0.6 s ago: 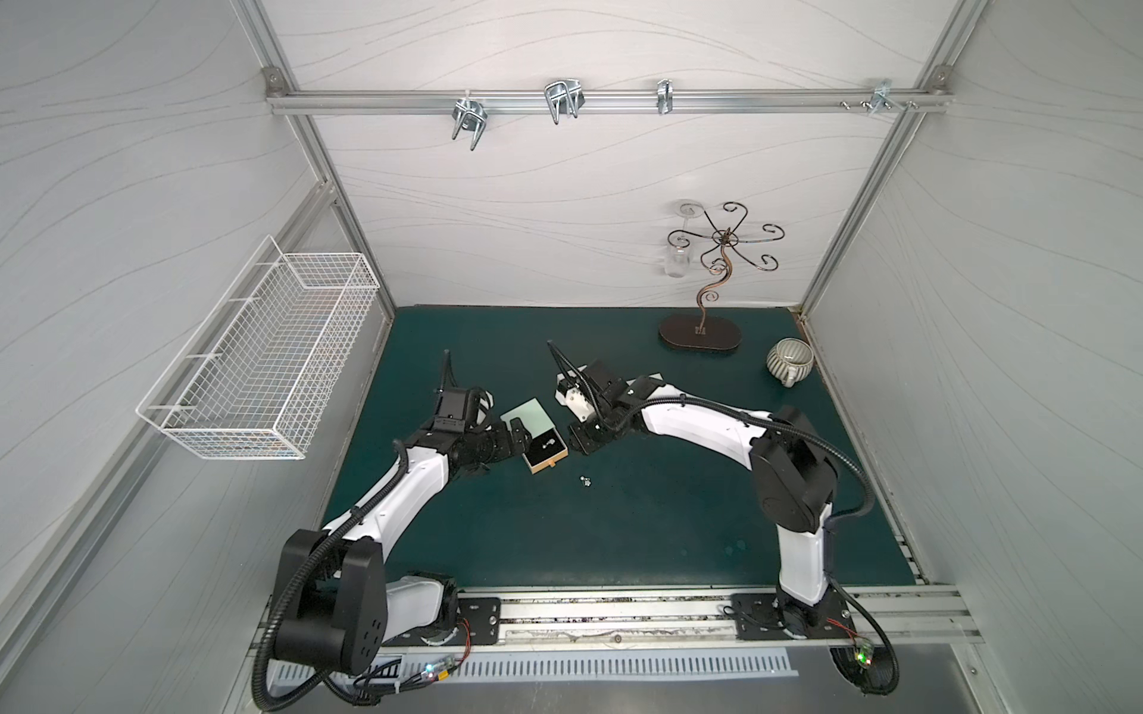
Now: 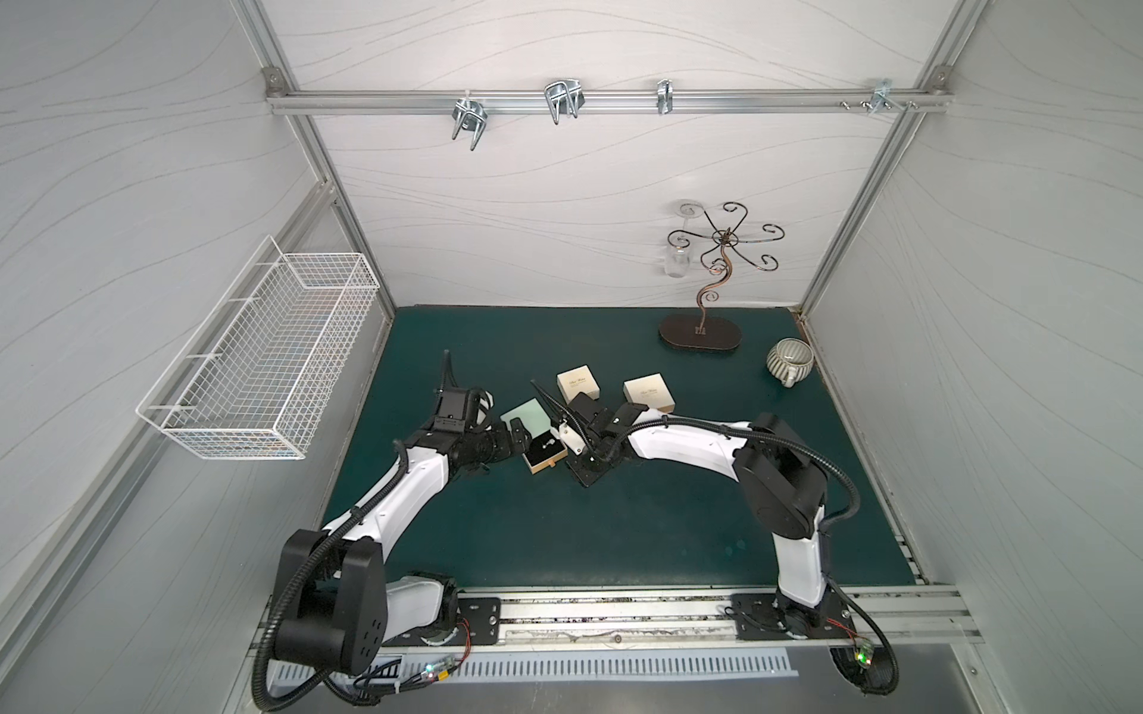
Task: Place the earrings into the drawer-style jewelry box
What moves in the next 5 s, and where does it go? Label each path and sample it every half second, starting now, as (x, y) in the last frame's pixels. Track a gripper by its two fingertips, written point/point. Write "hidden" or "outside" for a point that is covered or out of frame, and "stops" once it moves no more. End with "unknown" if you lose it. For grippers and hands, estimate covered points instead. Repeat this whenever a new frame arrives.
left gripper: (529, 443)/(518, 421) (529, 443)/(518, 421) (529, 443)/(518, 421) (526, 441)/(517, 420) (522, 441)/(513, 419) (519, 442)/(510, 421) (518, 443)/(509, 421) (518, 443)/(509, 421) (519, 439)/(512, 418) (526, 421)/(525, 403) (529, 411)/(534, 393)
right gripper: (588, 486)/(577, 477) (588, 487)/(578, 479) (588, 488)/(580, 481) (586, 486)/(580, 481) (573, 473)/(568, 467) (550, 454)/(544, 448) (541, 450)/(536, 445) (541, 449)/(535, 444) (552, 448)/(541, 440) (586, 465)/(576, 453) (580, 472)/(571, 460)

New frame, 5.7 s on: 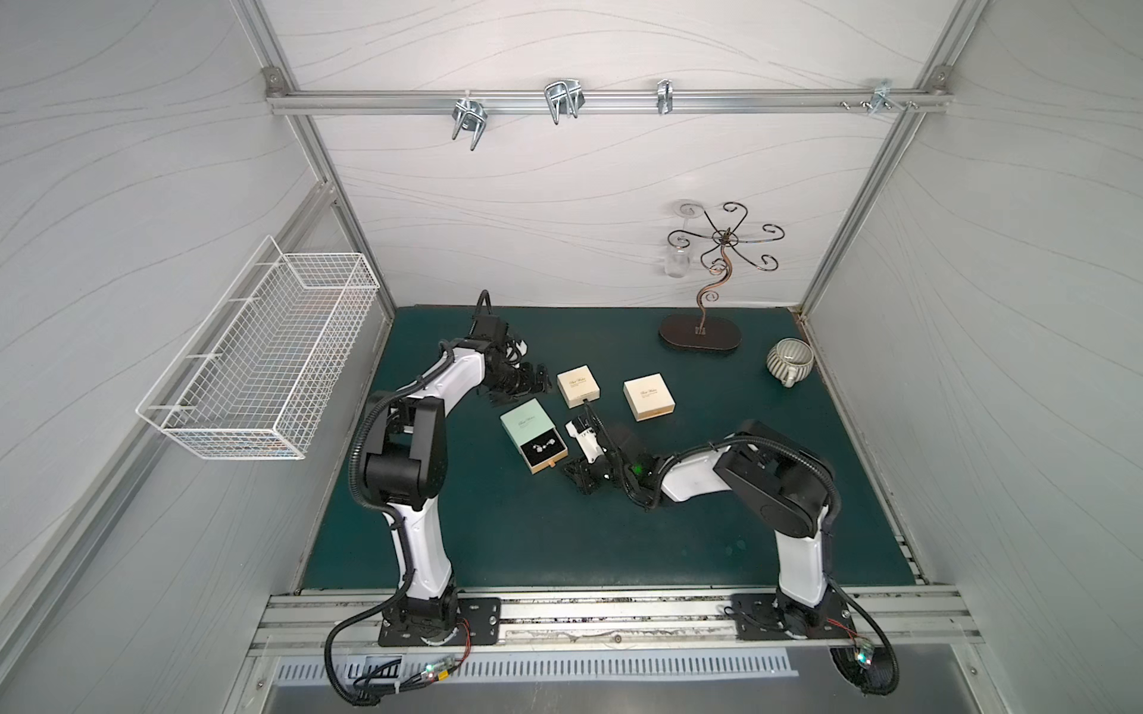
left gripper: (534, 396)/(546, 378) (537, 398)/(549, 381) (538, 398)/(551, 382) (538, 398)/(553, 383) (538, 398)/(554, 384) (538, 398)/(554, 384) (516, 407)/(520, 387) (493, 423)/(487, 399) (480, 444)/(474, 423) (484, 437)/(479, 416) (488, 434)/(482, 412)
right gripper: (571, 480)/(564, 469) (564, 476)/(557, 467) (559, 471)/(552, 462) (552, 464)/(545, 455) (549, 461)/(542, 452) (550, 462)/(543, 453) (617, 435)/(606, 416) (684, 422)/(674, 394) (720, 445)/(719, 421) (723, 437)/(722, 415) (725, 429)/(725, 408)

